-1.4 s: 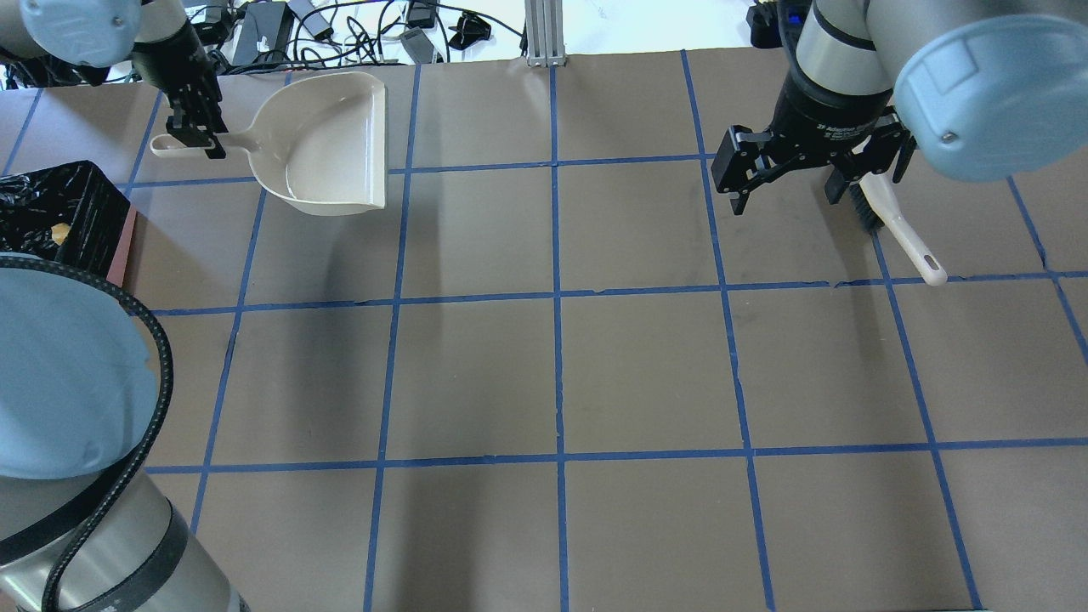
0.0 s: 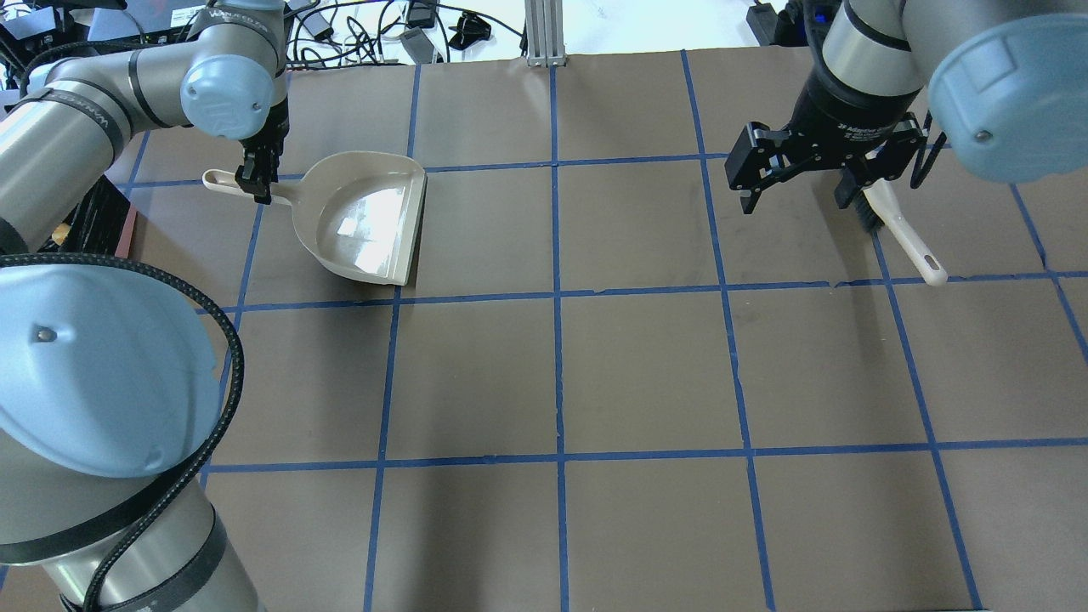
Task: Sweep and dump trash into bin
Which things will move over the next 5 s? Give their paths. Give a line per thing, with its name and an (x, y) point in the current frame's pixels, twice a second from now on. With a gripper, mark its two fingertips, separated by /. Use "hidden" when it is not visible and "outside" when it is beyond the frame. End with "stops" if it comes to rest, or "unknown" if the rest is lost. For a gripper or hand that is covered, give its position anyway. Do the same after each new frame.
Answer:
robot's left gripper: (263, 202)/(268, 187) (273, 207)/(279, 192) (272, 213)/(280, 191) (255, 198)/(268, 157) (218, 161)/(238, 112) (194, 128)/(232, 81) (194, 102)/(254, 65) (225, 117)/(298, 91) (260, 147)/(341, 134) (303, 188)/(382, 183) (288, 208)/(372, 208)
robot's right gripper: (748, 207)/(834, 203) (731, 199)/(817, 198) (762, 197)/(853, 191) (764, 200)/(860, 195) (770, 196)/(868, 191) (767, 200)/(864, 196) (757, 219)/(850, 215) (756, 221)/(849, 218) (757, 218)/(849, 215) stops

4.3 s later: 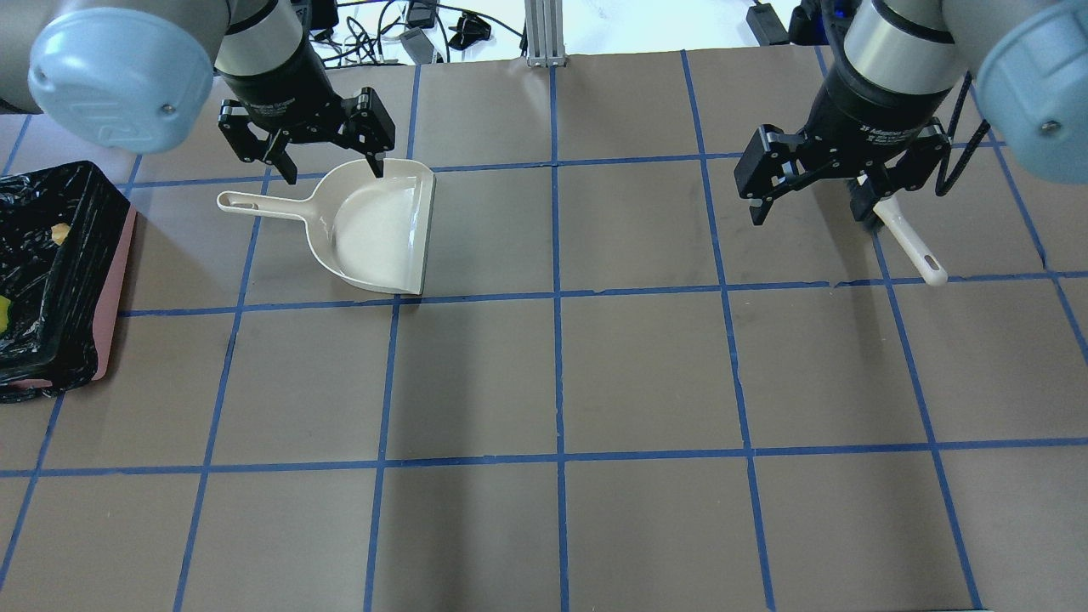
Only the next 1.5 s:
robot's left gripper: (299, 180)/(378, 173) (294, 197)/(376, 196) (277, 218)/(362, 220) (273, 216)/(358, 218)

